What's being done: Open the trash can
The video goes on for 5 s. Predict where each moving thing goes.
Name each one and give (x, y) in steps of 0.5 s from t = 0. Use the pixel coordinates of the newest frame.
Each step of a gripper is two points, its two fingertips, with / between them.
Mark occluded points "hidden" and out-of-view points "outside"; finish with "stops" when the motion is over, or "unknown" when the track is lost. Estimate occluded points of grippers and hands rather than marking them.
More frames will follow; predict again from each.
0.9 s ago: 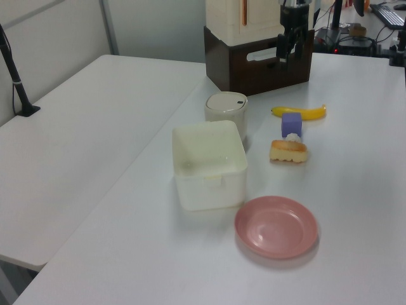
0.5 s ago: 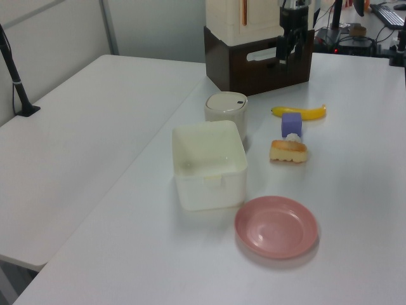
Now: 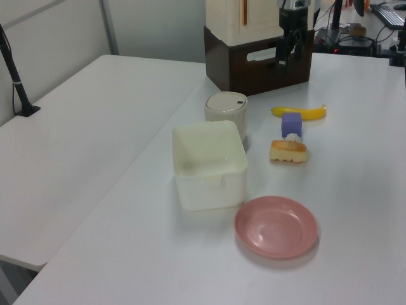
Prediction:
gripper: (297, 60)/(284, 71) (296, 65)/(283, 76) (295, 74)/(283, 86) (298, 88)/(288, 101) (297, 93)/(290, 105) (255, 92)/(254, 93) (230, 99)/(229, 100) (227, 97)/(227, 97) (265, 83)/(260, 88) (284, 67)/(274, 78) (290, 65)/(281, 77)

